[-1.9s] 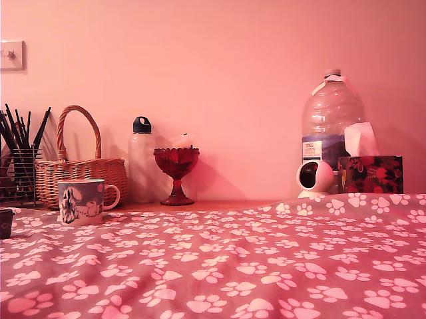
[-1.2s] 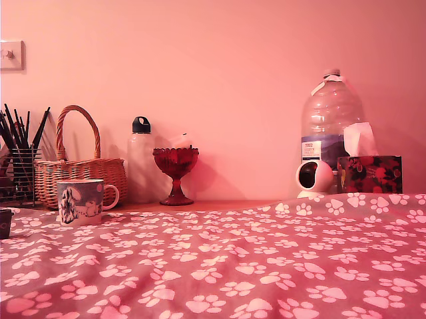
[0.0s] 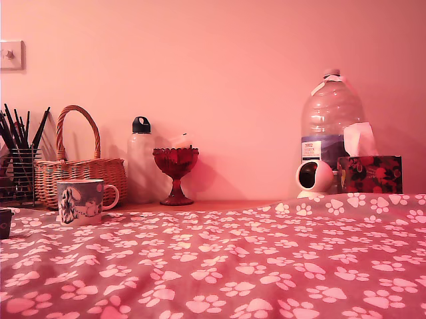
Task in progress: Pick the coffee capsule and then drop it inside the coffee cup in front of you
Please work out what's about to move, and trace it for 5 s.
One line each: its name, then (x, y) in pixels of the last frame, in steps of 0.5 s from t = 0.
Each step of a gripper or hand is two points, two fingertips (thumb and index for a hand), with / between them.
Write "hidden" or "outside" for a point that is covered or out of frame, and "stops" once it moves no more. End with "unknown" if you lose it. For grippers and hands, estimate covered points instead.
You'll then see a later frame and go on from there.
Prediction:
gripper: outside outside outside outside outside/(2, 220) outside/(18, 214) outside/(29, 215) outside/(36, 216) outside/(35, 223) (13, 226)/(28, 225) (20, 220)/(34, 218)

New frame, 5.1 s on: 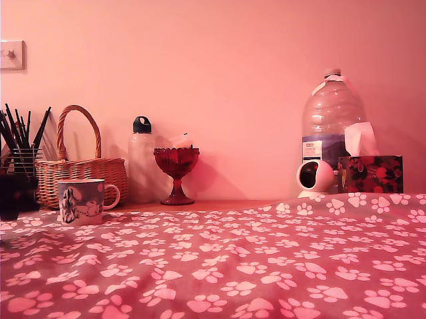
gripper: (23, 212)/(37, 210) (37, 184)/(50, 182) (42, 162)/(56, 160) (49, 143)/(62, 140) (60, 133)/(73, 131) (74, 137)/(86, 135) (83, 160)/(95, 158) (83, 172)/(95, 171) (83, 172)/(95, 171) (83, 172)/(95, 171) (77, 173)/(101, 169)

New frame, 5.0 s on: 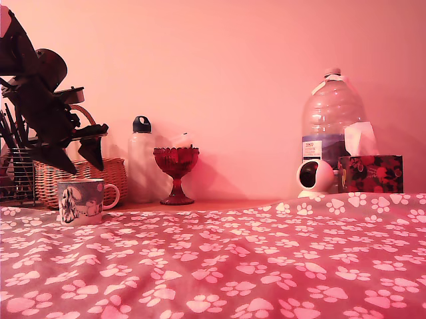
coffee capsule: hidden hidden hidden hidden (247, 238) (193, 237) stops
human hand: outside outside outside outside (294, 225)/(264, 199) (336, 103)/(314, 103) outside outside outside outside outside
gripper: (77, 173)/(101, 169) (73, 178)/(105, 172) (85, 133)/(96, 130) (77, 147)/(78, 147) (55, 185)/(55, 185) (74, 176)/(74, 176) (111, 167)/(111, 167) (97, 149)/(98, 149) (93, 121)/(93, 121) (110, 117)/(110, 117) (117, 140)/(136, 130)

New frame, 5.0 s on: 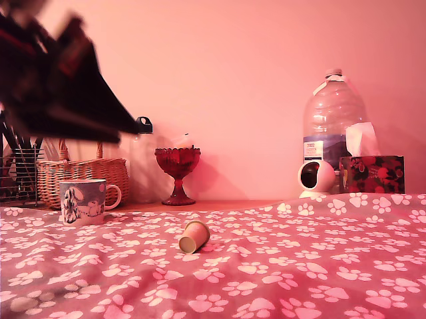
gripper: (117, 140)/(136, 130) (137, 169)/(171, 158) (139, 166)/(173, 154) (127, 175)/(163, 165) (142, 201)/(179, 192) (163, 215)/(200, 208) (174, 228)/(211, 222) (180, 241)/(216, 237) (182, 237)/(218, 233) (185, 245)/(208, 242) (188, 245)/(203, 244)

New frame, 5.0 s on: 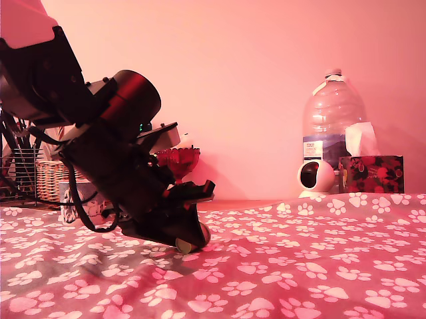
coffee capsule: (193, 238) (186, 225) (175, 206) (145, 168) (117, 151) (95, 152) (84, 152) (69, 140) (55, 134) (52, 134) (56, 126)
gripper: (188, 245)/(203, 244) (182, 218)/(197, 216) (171, 217)/(186, 215) (140, 175)/(155, 171) (108, 159)/(123, 155) (89, 161)/(103, 157) (78, 161)/(92, 158) (62, 148)/(77, 146) (48, 141)/(63, 139) (44, 140)/(59, 137) (47, 123)/(62, 121)

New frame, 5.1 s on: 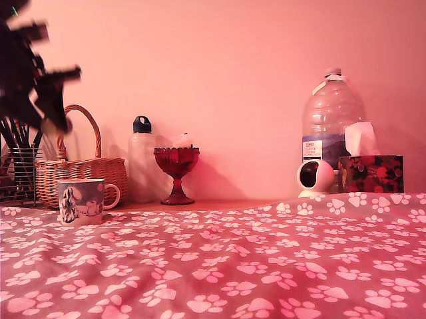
coffee capsule: (57, 125) (73, 133) (81, 148) (84, 169) (79, 173) (79, 173) (79, 173) hidden hidden hidden hidden
gripper: (50, 133)/(65, 131) (66, 139)/(80, 137) (75, 153)/(88, 151) (77, 174)/(90, 173) (72, 178)/(85, 177) (71, 178)/(84, 177) (72, 178)/(85, 177) (63, 166)/(93, 165) (75, 147)/(91, 145) (86, 111)/(86, 111) (62, 95)/(62, 95)

